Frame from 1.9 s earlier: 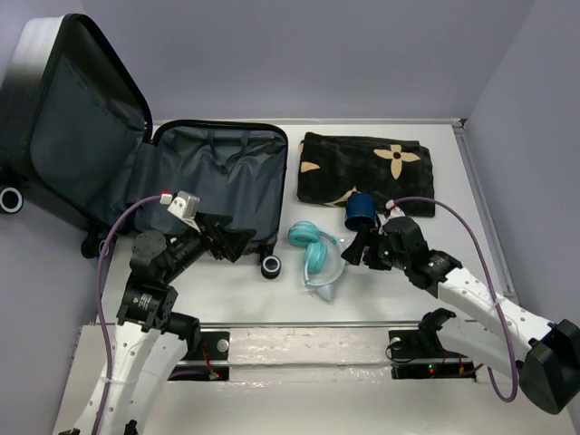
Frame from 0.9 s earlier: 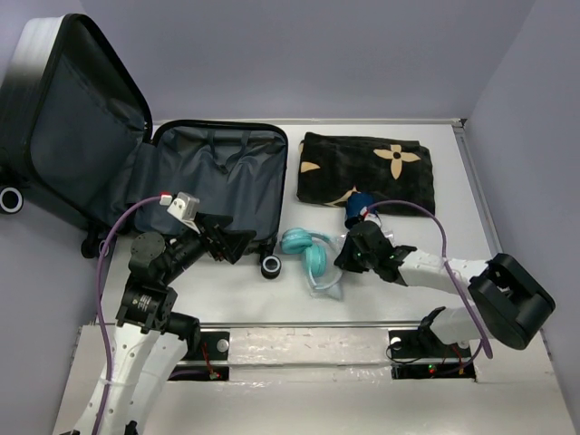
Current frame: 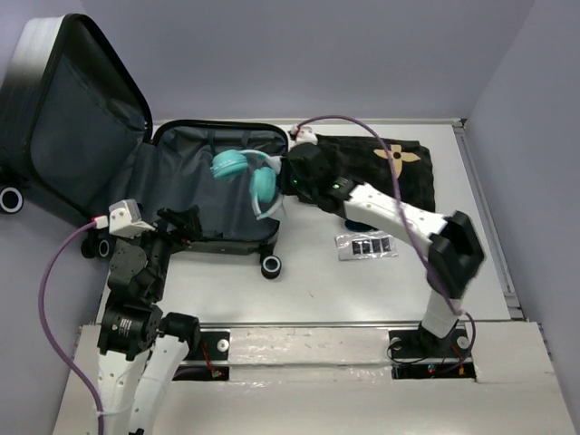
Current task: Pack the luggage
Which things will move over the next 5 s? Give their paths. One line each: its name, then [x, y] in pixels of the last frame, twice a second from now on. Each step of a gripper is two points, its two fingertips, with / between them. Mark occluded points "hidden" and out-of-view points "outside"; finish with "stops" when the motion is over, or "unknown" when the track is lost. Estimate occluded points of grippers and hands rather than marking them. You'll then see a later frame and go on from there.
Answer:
teal cat-ear headphones: [249, 179] [210, 181] stops
blue mug: [361, 211] [361, 211] [361, 211] [359, 212] [356, 213] [340, 207] [265, 164] [252, 168] [256, 172] stops
robot's left gripper: [166, 216]/[195, 205] [162, 220]/[190, 207] [171, 219]/[199, 208] [173, 217]/[201, 207] [174, 217]/[202, 207] [174, 217]/[203, 208] stops
robot's right gripper: [279, 178]/[280, 178] [231, 182]/[251, 178] [355, 213]/[380, 211] [366, 228]/[388, 226] [367, 207]/[371, 206] [367, 207]/[367, 207] [276, 145]/[276, 145] [262, 159]/[265, 156] [282, 157]/[299, 150] [349, 252]/[362, 257] [345, 255]/[356, 266]

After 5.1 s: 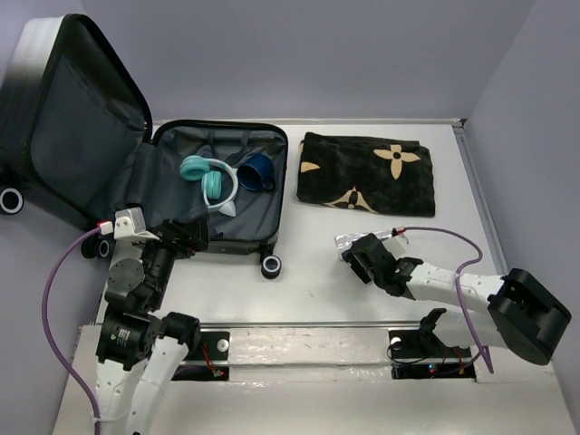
clear packet with dark squares: [366, 244] [365, 240] [365, 238] [366, 243] [366, 243] [363, 250] [340, 262] [334, 265] [328, 267] [280, 210] [238, 188]
robot's right gripper: [344, 253]/[354, 264] [345, 251]/[345, 252] [344, 252]/[344, 252] [341, 221]/[361, 217] [340, 228]/[357, 219] [344, 236]/[344, 235] [341, 230]/[341, 230] [335, 265]/[355, 262] [333, 268]/[333, 268] [319, 232]/[319, 232] [279, 187]/[299, 187]

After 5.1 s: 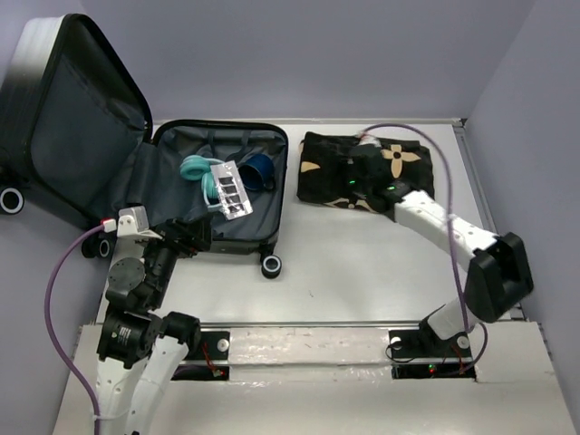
dark towel with tan flowers: [365, 174] [365, 174] [365, 173] [362, 176] [372, 200] [383, 211] [382, 210] [381, 207] [363, 182] [276, 147] [203, 176]
robot's left gripper: [181, 216]/[210, 212] [203, 214]/[231, 215] [227, 215]/[251, 219] [240, 207]/[264, 209] [288, 206]/[314, 213] [332, 153]/[359, 160] [325, 171]/[349, 175] [352, 188]/[353, 188] [357, 157]/[357, 157] [221, 92]/[221, 92] [153, 149]/[176, 135]
robot's right gripper: [320, 185]/[338, 188] [425, 193]/[443, 210] [417, 180]/[438, 196] [409, 179]/[414, 183] [427, 229]/[427, 230] [429, 228]/[430, 229] [423, 224]/[424, 224] [422, 223]/[423, 223] [417, 196]/[417, 196] [309, 136]/[309, 136] [230, 190]/[246, 189]

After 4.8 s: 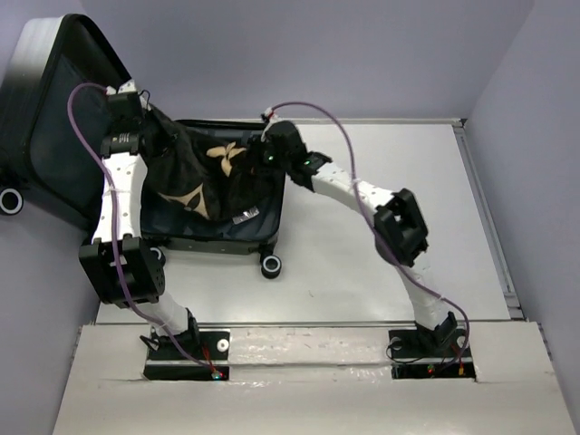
dark towel with tan flowers: [205, 171] [201, 183] [198, 183] [198, 183] [198, 183] [200, 182] [201, 181] [201, 181] [205, 181] [214, 184] hidden
space-print hard-shell suitcase: [140, 152] [140, 152] [140, 152] [140, 152] [140, 151] [140, 154] [140, 156] [140, 156] [144, 150] [194, 160] [216, 171]
robot's left gripper: [171, 137]/[172, 136] [150, 135]/[178, 121] [87, 220]/[111, 195] [71, 241]/[90, 217] [80, 218]/[80, 218] [130, 201]/[130, 201] [116, 214]/[138, 195] [71, 234]/[89, 210] [83, 207]/[84, 206] [150, 210]/[153, 208] [228, 194]/[261, 202]
robot's right gripper: [239, 167]/[241, 167] [226, 169]/[250, 164] [275, 161]/[279, 159] [280, 223]/[296, 213] [269, 215]/[288, 209] [282, 208]/[284, 208] [282, 208]/[284, 208] [281, 208]/[284, 208] [281, 209]/[284, 209] [287, 204]/[290, 204] [292, 205]/[296, 205]

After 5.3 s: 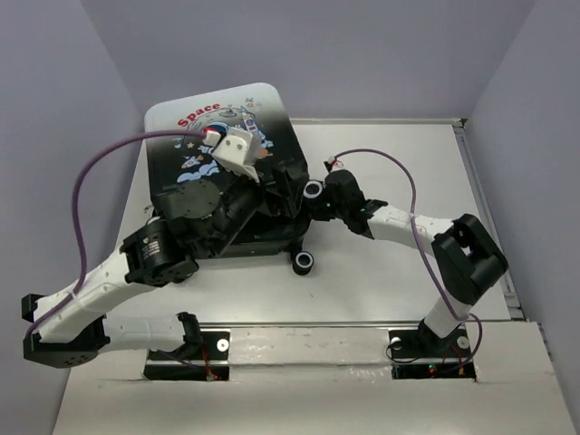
space-print hard-shell suitcase: [227, 177] [264, 198] [275, 203] [274, 207] [276, 205] [280, 192] [291, 184] [300, 179] [300, 179] [299, 178] [291, 174]
robot's left gripper: [269, 160]/[305, 173] [220, 102]/[253, 96] [180, 92]/[204, 80] [219, 121]/[234, 116] [197, 150]/[199, 149] [192, 223]/[195, 221] [222, 221]/[230, 218] [209, 158]/[227, 148] [187, 132]/[202, 119] [198, 166]/[210, 153] [191, 199]/[201, 185]
robot's right gripper: [301, 211]/[304, 211] [350, 223]/[364, 224] [383, 176]/[383, 176] [316, 264]/[316, 264] [336, 233]/[336, 233] [314, 137]/[320, 137] [314, 143]/[315, 142] [366, 216]/[366, 216] [375, 213]/[375, 213] [359, 216]/[359, 216] [350, 200]/[351, 200]

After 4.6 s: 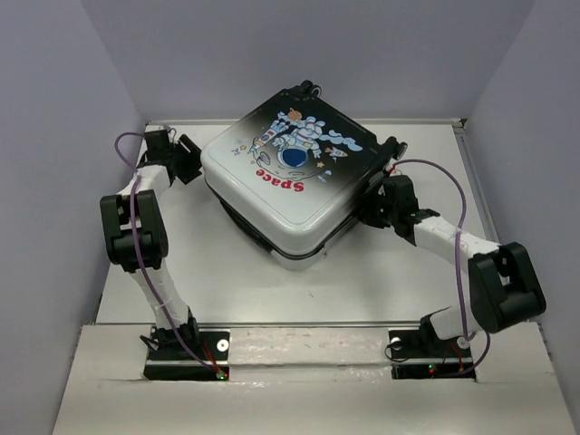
space-print hard-shell suitcase: [298, 177] [290, 173] [286, 172] [287, 172] [287, 171] [288, 171] [290, 170] [295, 169] stops
robot's left gripper: [200, 172]/[212, 159] [189, 201]/[200, 186] [173, 178]/[176, 175] [267, 247]/[267, 247] [271, 237]/[271, 237] [272, 237]/[272, 237] [275, 232]/[275, 232] [281, 230]/[281, 230] [223, 197]/[245, 190] [182, 140]/[197, 125] [214, 165]/[225, 152]
robot's right gripper: [356, 216]/[356, 216] [350, 200]/[353, 201] [350, 228]/[350, 228] [328, 246]/[335, 241] [326, 235]/[333, 229] [326, 233]/[326, 233] [325, 251]/[325, 251] [290, 258]/[290, 258] [289, 266]/[307, 261] [363, 231]/[363, 231] [361, 197]/[361, 197]

